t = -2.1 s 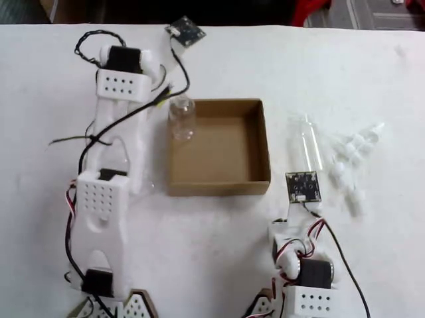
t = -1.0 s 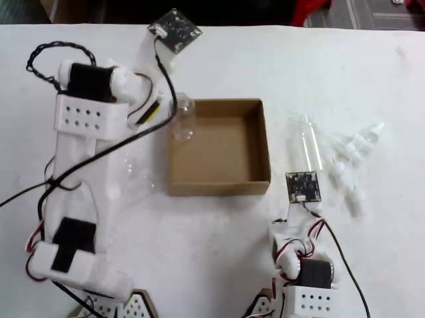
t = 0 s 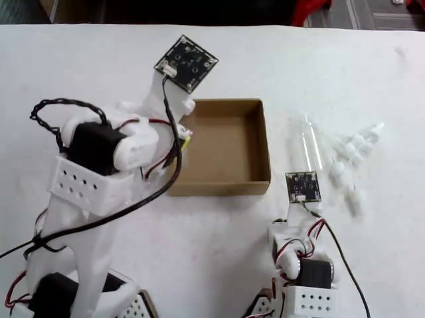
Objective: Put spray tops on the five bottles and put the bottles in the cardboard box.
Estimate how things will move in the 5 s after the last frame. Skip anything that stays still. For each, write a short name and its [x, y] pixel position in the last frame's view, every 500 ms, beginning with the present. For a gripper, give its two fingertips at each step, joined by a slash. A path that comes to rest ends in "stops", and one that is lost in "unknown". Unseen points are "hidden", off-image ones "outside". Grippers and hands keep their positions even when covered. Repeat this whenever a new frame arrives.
clear plastic bottle: [151, 171] [174, 159] [196, 146] [213, 132] [209, 115] stops
left gripper: [167, 142]/[179, 152] [188, 126]/[199, 134] [208, 110]/[220, 115] [222, 92]/[233, 96] [212, 76]/[222, 78] [217, 77]/[225, 80] [214, 78]/[223, 81] [214, 78]/[223, 81] [214, 78]/[223, 81] [209, 78]/[235, 85] [209, 73]/[239, 81]

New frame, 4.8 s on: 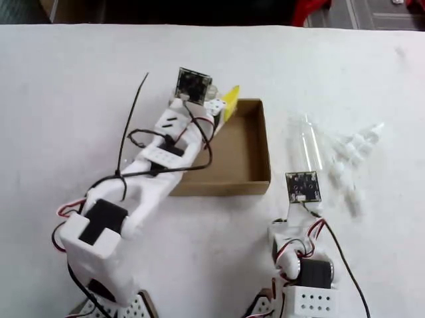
left gripper: [208, 77]/[239, 85] [212, 67]/[240, 74] [203, 46]/[236, 54] [136, 61]/[158, 66] [97, 76]/[110, 79] [109, 104]/[119, 108] [124, 136]/[131, 142] [122, 146]/[130, 153] [123, 160]/[133, 171] [124, 162]/[135, 177] [128, 167]/[139, 183]

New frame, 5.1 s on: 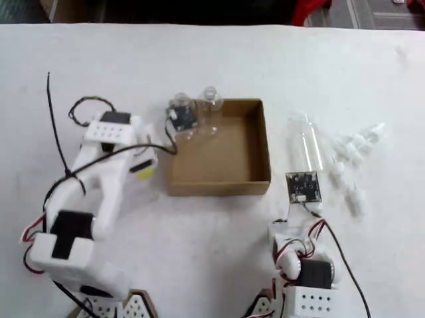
clear plastic bottle: [110, 180] [110, 182] [109, 184] [109, 185] [109, 185] [109, 185] [109, 185] [108, 185] [107, 185] [106, 184] [119, 172]
clear plastic bottle: [129, 200] [129, 200] [129, 201] [129, 204] [130, 208] [131, 212] stops
left gripper: [129, 168]/[140, 184] [131, 169]/[141, 185] [130, 169]/[135, 189] [128, 171]/[131, 191] [129, 172]/[131, 195] [131, 174]/[131, 198] [130, 174]/[130, 198] [130, 173]/[128, 195] [127, 175]/[125, 194] [127, 175]/[125, 192] [140, 161]/[142, 176]

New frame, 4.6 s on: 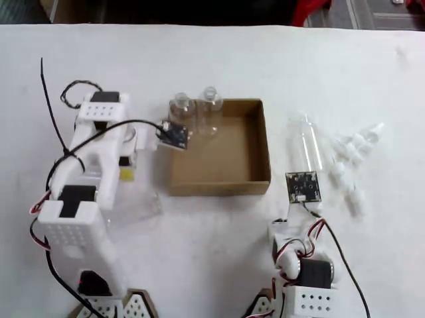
clear plastic bottle: [106, 184] [122, 169] [138, 154] [171, 160] [204, 166] [203, 161] [194, 156] [181, 156] [184, 152] [201, 144] [218, 135]
left gripper: [127, 176]/[125, 191] [143, 157]/[146, 173] [160, 139]/[167, 154] [190, 140]/[200, 153] [220, 141]/[232, 152] [224, 130]/[236, 140] [220, 107]/[235, 116] [199, 101]/[216, 111] [195, 100]/[213, 111] [207, 98]/[224, 107] [221, 96]/[238, 103]

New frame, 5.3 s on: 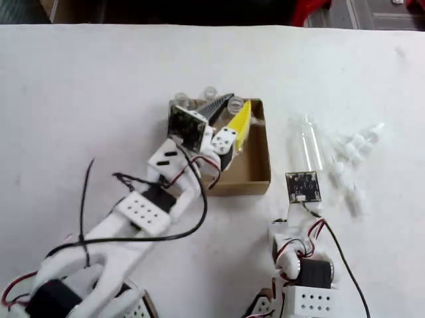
clear plastic bottle: [231, 131] [239, 124] [244, 116] [244, 113] stops
left gripper: [234, 93]/[250, 100] [242, 90]/[256, 96] [248, 83]/[262, 88] [247, 80]/[261, 85] [247, 82]/[264, 89] [247, 82]/[268, 89] [238, 80]/[262, 88] [215, 78]/[243, 87] [192, 77]/[224, 86] [163, 92]/[196, 100] [126, 132]/[151, 136]

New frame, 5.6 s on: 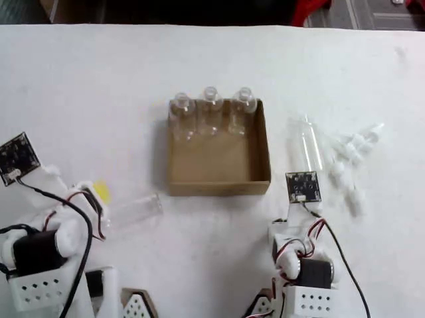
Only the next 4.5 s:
clear plastic bottle: [131, 213] [131, 213] [131, 213] [131, 213] [131, 213] [131, 213] [131, 213] [131, 212] [130, 211] [125, 180]
left gripper: [81, 180]/[98, 180] [89, 194]/[105, 193] [83, 202]/[98, 197] [76, 206]/[91, 203] [74, 234]/[83, 242] [71, 255]/[75, 265] [74, 257]/[77, 267] [78, 248]/[81, 259] [81, 235]/[86, 248] [78, 190]/[88, 200]

